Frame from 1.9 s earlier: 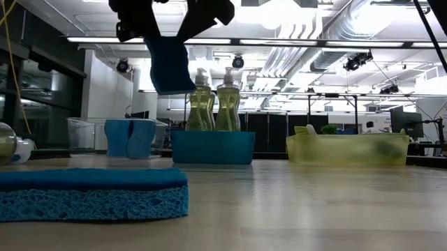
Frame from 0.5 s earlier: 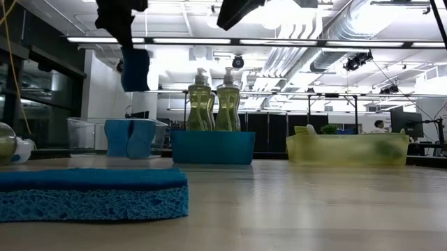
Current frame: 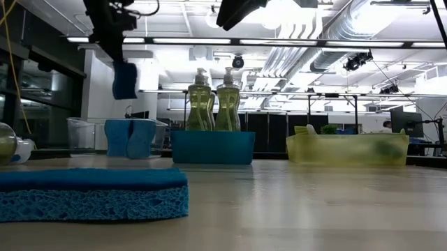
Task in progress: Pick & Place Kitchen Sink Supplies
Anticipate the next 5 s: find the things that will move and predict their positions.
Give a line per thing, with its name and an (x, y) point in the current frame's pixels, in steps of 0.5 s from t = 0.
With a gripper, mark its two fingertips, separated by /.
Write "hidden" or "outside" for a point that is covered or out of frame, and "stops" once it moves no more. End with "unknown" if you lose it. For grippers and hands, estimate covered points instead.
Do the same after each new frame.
blue sponge: (125, 81) (121, 98) (126, 96) (130, 96) (131, 101) (133, 105) (134, 112) (134, 114) (133, 117) (133, 119) (134, 125)
robot's left gripper: (119, 58)/(119, 58) (118, 78)/(118, 78) (123, 76)/(123, 76) (128, 70)/(128, 70) (129, 77)/(129, 77) (129, 82)/(129, 82) (132, 91)/(132, 91) (131, 91)/(131, 91) (131, 95)/(131, 95) (129, 96)/(129, 96) (128, 105)/(128, 105)

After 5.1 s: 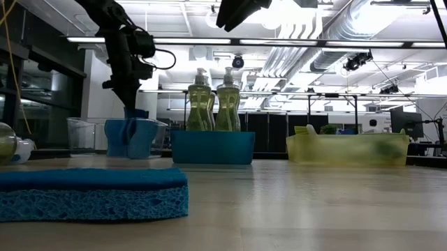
blue sponge: (135, 127) (135, 128) (133, 137) stops
robot's left gripper: (131, 105)/(131, 105) (130, 105)/(131, 105) (128, 105)/(133, 104) (132, 89)/(137, 87) (140, 55)/(143, 50) (119, 10)/(118, 1) (90, 15)/(84, 4) (81, 11)/outside (82, 12)/outside (77, 16)/(69, 2) (76, 17)/(68, 3)
robot's right gripper: (219, 27)/(226, 31) (219, 27)/(226, 31) (219, 28)/(226, 31) (219, 27)/(226, 32) (215, 17)/(225, 29) outside/(231, 3) outside/(212, 39) (177, 13)/(213, 62) (145, 84)/(188, 119) (136, 158)/(182, 184) (139, 165)/(184, 190)

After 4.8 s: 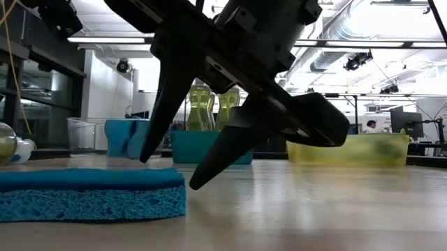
blue sponge: (88, 195) (88, 195) (73, 198) (69, 193) (63, 134) (99, 73) (136, 31) (150, 14) (157, 3) (155, 1) (154, 1)
robot's left gripper: (76, 17)/(68, 3) (76, 17)/(68, 4) (76, 18)/(68, 4) (73, 21)/(65, 8) (73, 21)/(65, 7) (95, 3)/outside (109, 12)/outside outside outside outside outside
robot's right gripper: (146, 167)/(190, 191) (147, 171)/(183, 191) (123, 196)/(159, 216) (154, 209)/(157, 211) (127, 134)/(127, 134) (144, 65)/(144, 65) (167, 26)/(167, 26) (177, 10)/(177, 10) outside outside outside

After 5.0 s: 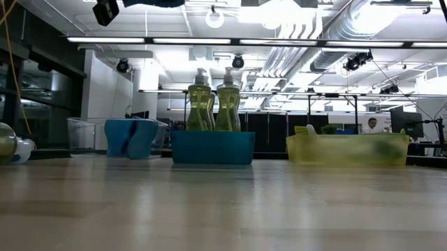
blue sponge: (154, 1) (147, 8) (141, 16) (131, 50) (117, 90) (111, 114) (117, 123) (118, 124) (118, 126) (118, 130) (117, 132)
robot's left gripper: outside outside (129, 2)/(129, 2) (120, 33)/(120, 33) (109, 75)/(109, 75) (105, 96)/(105, 96) (113, 106)/(113, 106) (115, 106)/(115, 106) (111, 109)/(111, 109) (113, 114)/(114, 114) (114, 114)/(119, 114)

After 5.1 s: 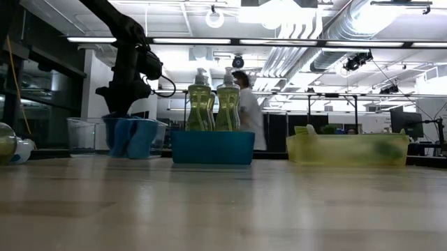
blue sponge: (117, 132) (103, 153) stops
yellow dish soap bottle: (7, 145) (7, 145) (7, 145) (7, 145) (7, 145) (7, 145) (7, 145) (7, 145) (8, 145) (9, 144) (21, 146)
robot's left gripper: (113, 114)/(119, 114) (112, 114)/(118, 114) (124, 98)/(130, 97) (124, 55)/(130, 51) (116, 39)/(122, 35) (107, 28)/(113, 23) (69, 44)/(76, 41) (4, 79)/(19, 77) outside outside outside
robot's right gripper: outside outside outside outside outside outside/(251, 3) stops

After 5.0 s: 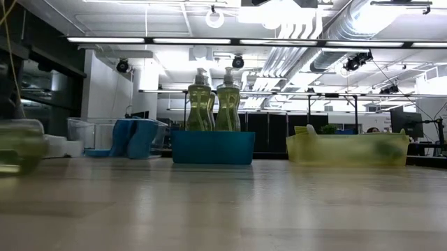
blue dish brush: hidden hidden (35, 87) (88, 22) (134, 6) (164, 5) (186, 7) (188, 7) (242, 26) (295, 46) (322, 64)
robot's left gripper: outside outside (2, 96)/(6, 96) outside outside outside outside outside outside outside outside
robot's right gripper: outside/(252, 4) outside/(252, 3) outside/(258, 5) outside outside outside outside outside outside (269, 24)/(270, 25) (299, 65)/(300, 65)

